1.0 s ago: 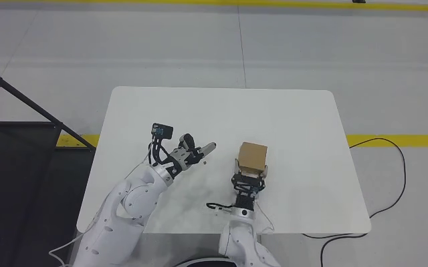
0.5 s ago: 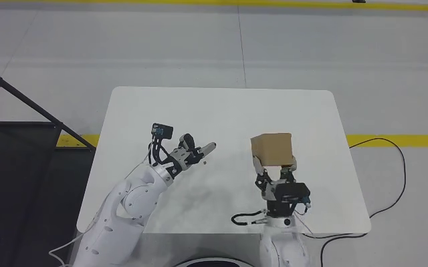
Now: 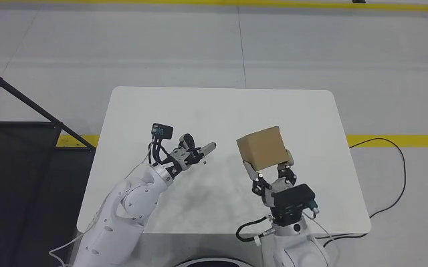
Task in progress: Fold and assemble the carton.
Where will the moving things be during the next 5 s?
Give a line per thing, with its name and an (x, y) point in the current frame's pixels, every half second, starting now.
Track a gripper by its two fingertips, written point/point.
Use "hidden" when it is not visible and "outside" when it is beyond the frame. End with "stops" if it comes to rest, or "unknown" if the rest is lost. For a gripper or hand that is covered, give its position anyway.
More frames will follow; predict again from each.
brown cardboard carton: (263, 149) (269, 115) (276, 92) (285, 85) (294, 78) (288, 87) (273, 106) (258, 124) (253, 135) (250, 142) (248, 149)
robot's left gripper: (189, 137)/(216, 145) (189, 135)/(214, 145) (178, 134)/(196, 148) (177, 135)/(194, 147) (177, 135)/(194, 147) (177, 135)/(194, 147) (177, 135)/(194, 147) (174, 130)/(192, 141) stops
robot's right gripper: (244, 161)/(282, 149) (252, 144)/(291, 129) (273, 97)/(294, 78) (281, 89)/(333, 59) (247, 101)/(336, 74) (263, 99)/(333, 73) (295, 94)/(333, 73) (248, 132)/(286, 115) (234, 154)/(262, 143) (236, 157)/(262, 148) (234, 161)/(266, 151)

